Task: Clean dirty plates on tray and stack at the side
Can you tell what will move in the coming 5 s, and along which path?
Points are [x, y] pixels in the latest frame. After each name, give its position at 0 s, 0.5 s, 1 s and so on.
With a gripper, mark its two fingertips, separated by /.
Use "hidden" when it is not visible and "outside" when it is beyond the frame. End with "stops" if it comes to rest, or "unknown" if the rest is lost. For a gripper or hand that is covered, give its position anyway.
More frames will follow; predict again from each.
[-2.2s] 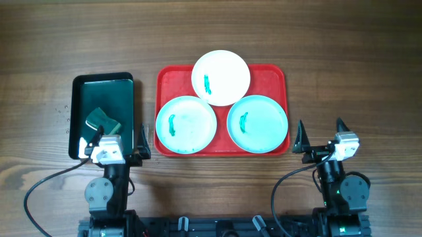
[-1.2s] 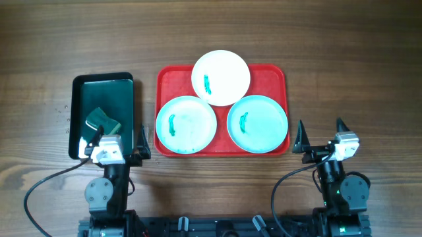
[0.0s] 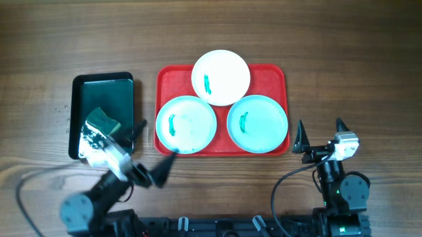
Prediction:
robot's left gripper: [145, 121]/[176, 150] [93, 99]/[122, 80] [83, 124]/[104, 99] [94, 130]/[107, 114] [90, 127]/[109, 104] [92, 129]/[109, 108] [106, 126]/[114, 116] [96, 113]/[109, 97] [94, 124]/[112, 103] [95, 127]/[114, 105] [101, 125]/[117, 105]

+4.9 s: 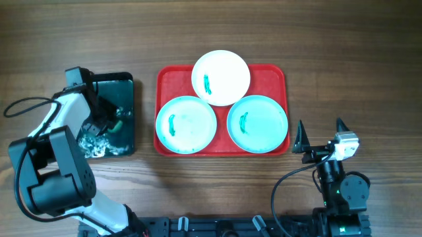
green sponge: [109, 123] [111, 120] [112, 124] [123, 127] [175, 123] [193, 130] [194, 133] stops
robot's left gripper: [108, 122]/[109, 120] [106, 116]/[108, 114] [98, 109]/[98, 108] [100, 114]/[100, 114] [165, 112]/[165, 112] [181, 128]/[205, 121] [175, 123]/[204, 115] [181, 129]/[201, 122] [183, 128]/[203, 121] [189, 126]/[195, 124] [183, 131]/[191, 128]
robot's right gripper: [301, 121]/[337, 119] [301, 121]/[337, 119] [301, 121]/[337, 119] [301, 121]/[337, 119] [301, 121]/[337, 119] [301, 121]/[337, 119] [301, 121]/[337, 119] [305, 118]/[314, 124] [283, 129]/[289, 128] [250, 102]/[262, 106] [213, 109]/[225, 109]

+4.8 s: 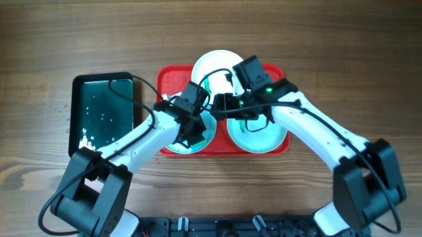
green sponge: [194, 134] [190, 134] [190, 132] [189, 128] [190, 127] [176, 124] [184, 120] [180, 122] [171, 124] [121, 123] [103, 122]
light blue plate: [186, 125] [186, 125] [187, 123] [186, 118] [185, 125] [185, 125] [185, 125] [186, 125] [186, 125] [186, 125] [202, 105]
white plate: [221, 78] [221, 78] [223, 76] [229, 72] stops
robot's left gripper: [186, 130]/[195, 127] [179, 131]/[188, 127] [179, 130]/[190, 126] [185, 124]/[194, 121] [188, 118]/[197, 118] [176, 119]/[176, 119] [189, 115]/[190, 115] [168, 114]/[168, 114] [168, 129]/[168, 129] [102, 112]/[102, 112] [90, 115]/[90, 114]
robot's right gripper: [211, 111]/[233, 111] [207, 105]/[223, 105] [211, 112]/[215, 112] [213, 116]/[213, 116] [210, 121]/[212, 121] [211, 121]/[212, 120] [211, 120]/[211, 120] [211, 119]/[211, 119] [212, 119]/[212, 119] [212, 119]/[212, 119] [234, 90]/[234, 90]

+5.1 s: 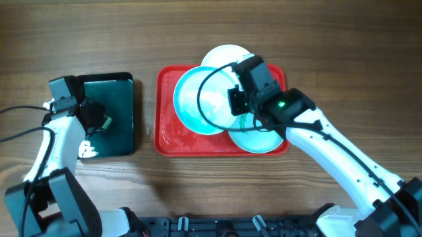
light blue plate: [206, 100] [204, 92] [221, 73] [307, 69] [321, 85] [321, 90] stops
white plate: [229, 72] [229, 72] [229, 72] [229, 72] [229, 72] [229, 72] [224, 75] [187, 109] [189, 117] stops
robot's left gripper: [91, 116]/[92, 114] [87, 128]/[103, 102] [87, 128]/[104, 102] [87, 128]/[104, 102] [87, 128]/[104, 102] [87, 128]/[104, 102] [87, 128]/[104, 102] [87, 128]/[104, 102] [86, 124]/[102, 98] [89, 135]/[96, 106] [94, 120]/[94, 120]
robot's right gripper: [237, 91]/[237, 91] [234, 83]/[234, 83] [214, 70]/[214, 70] [318, 71]/[319, 72] [343, 96]/[352, 104] [255, 59]/[276, 61] [248, 68]/[249, 67] [215, 103]/[215, 103] [217, 113]/[217, 113] stops

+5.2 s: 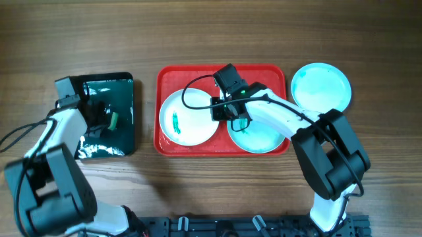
green sponge: [109, 120] [128, 111] [147, 108] [166, 117] [185, 126] [185, 129] [193, 121] [183, 117] [167, 115] [151, 114] [125, 115]
white plate: [189, 117] [189, 118] [188, 118] [188, 119] [187, 120] [187, 120] [187, 120] [186, 121] [186, 121] [186, 122] [187, 101]
robot's left gripper: [97, 117]/[98, 117] [100, 115]/[100, 115] [182, 111]/[183, 110] [183, 121]/[194, 117] [183, 120]/[192, 117] [187, 122]/[187, 122] [177, 111]/[177, 111] [161, 112]/[161, 112] [178, 113]/[178, 113] [151, 107]/[151, 107] [109, 110]/[109, 110]
robot's right gripper: [216, 113]/[217, 113] [216, 113]/[217, 113] [215, 115]/[215, 115] [214, 115]/[215, 115] [214, 115]/[214, 115] [214, 115]/[214, 115] [214, 116]/[214, 116] [213, 116]/[214, 116] [213, 116]/[214, 116] [212, 116]/[212, 116] [217, 94]/[217, 93]

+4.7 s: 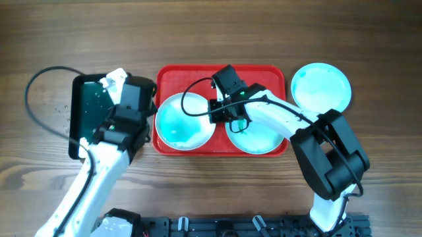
green sponge: [137, 111] [117, 117] [117, 117] [118, 117] [118, 117] [118, 117] [131, 118] [162, 120] [193, 122] [204, 120] [202, 115]
white plate: [185, 122] [189, 87] [205, 78] [290, 81] [323, 85] [322, 88] stops
light blue plate: [256, 125] [256, 125] [256, 125] [256, 125] [255, 125] [254, 125] [246, 125] [227, 124] [208, 124] [200, 123] [199, 123]
robot's left gripper: [131, 96]/[131, 96] [108, 113]/[108, 113] [109, 113]/[109, 113] [109, 114]/[109, 114] [111, 113]/[111, 113] [111, 113]/[111, 113] [111, 113]/[111, 113] [151, 111]/[151, 111] [207, 119]/[207, 119] [177, 113]/[177, 113] [195, 123]/[195, 123]
robot's right gripper: [212, 116]/[213, 116] [219, 73]/[219, 72] [229, 71]/[229, 71] [353, 88]/[353, 88] [311, 86]/[328, 95] [278, 116]/[287, 116] [276, 124]/[281, 124] [233, 124]/[233, 124] [228, 123]/[228, 123] stops

